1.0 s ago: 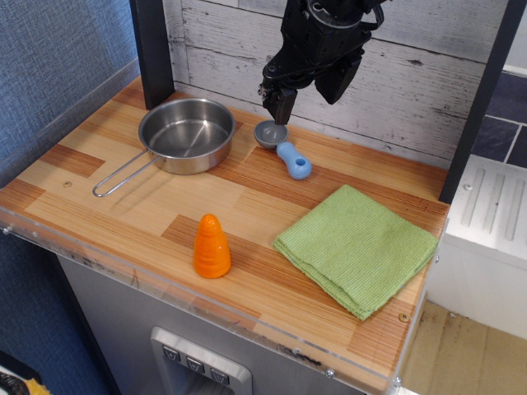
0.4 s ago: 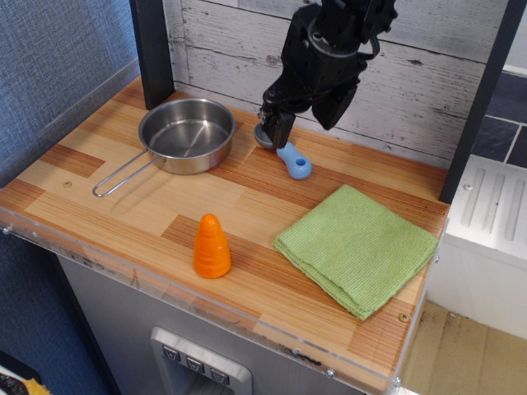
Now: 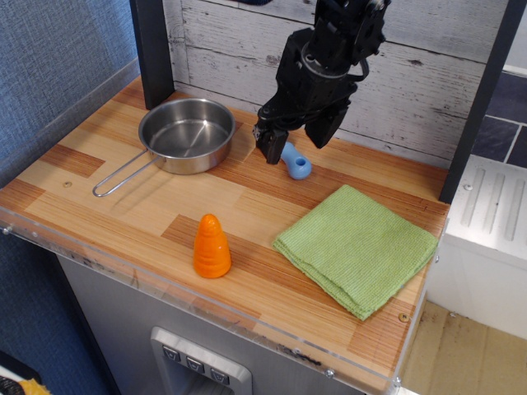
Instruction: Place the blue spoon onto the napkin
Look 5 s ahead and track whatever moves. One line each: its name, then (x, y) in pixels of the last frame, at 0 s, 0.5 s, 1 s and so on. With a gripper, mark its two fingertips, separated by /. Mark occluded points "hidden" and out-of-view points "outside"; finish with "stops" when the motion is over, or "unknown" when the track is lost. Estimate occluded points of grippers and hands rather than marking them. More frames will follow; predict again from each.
blue spoon with gray scoop: (282, 149) (282, 149) (277, 150) (280, 148) (302, 137) (343, 138) (355, 174) (347, 214) (341, 239) stops
black robot gripper: (272, 164)/(319, 148) (272, 171)/(310, 158) (278, 170)/(300, 161) (282, 167)/(303, 159) (304, 156)/(326, 148) (343, 160)/(368, 152) (354, 197)/(381, 189) (342, 238)/(374, 230) (330, 263)/(380, 252) (331, 247)/(393, 236) (346, 184)/(417, 167)

